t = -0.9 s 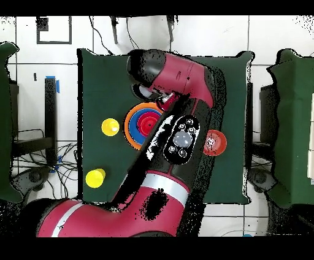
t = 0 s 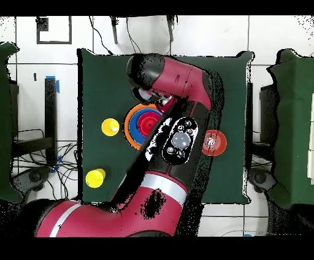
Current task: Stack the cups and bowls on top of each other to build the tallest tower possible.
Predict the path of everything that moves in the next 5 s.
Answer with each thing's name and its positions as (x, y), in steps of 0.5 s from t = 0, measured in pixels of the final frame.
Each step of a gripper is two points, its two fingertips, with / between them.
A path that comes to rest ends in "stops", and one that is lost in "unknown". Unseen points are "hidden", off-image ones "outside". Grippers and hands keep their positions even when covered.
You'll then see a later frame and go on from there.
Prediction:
gripper: (162, 100)/(162, 100) (158, 100)/(158, 100) (154, 101)/(154, 101) (154, 101)/(154, 101) (150, 102)/(150, 102) (147, 106)/(147, 106) (148, 112)/(148, 112) (149, 115)/(149, 115) stops

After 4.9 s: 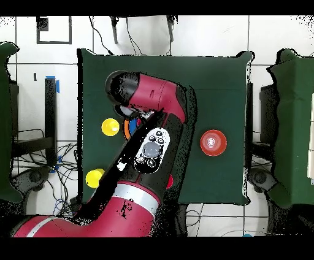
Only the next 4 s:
gripper: (147, 115)/(147, 115) (145, 115)/(146, 116) (142, 112)/(150, 118) (142, 112)/(150, 118) (143, 110)/(150, 116) (146, 102)/(154, 109) (172, 83)/(181, 91) (211, 77)/(218, 86) (216, 85)/(223, 93)

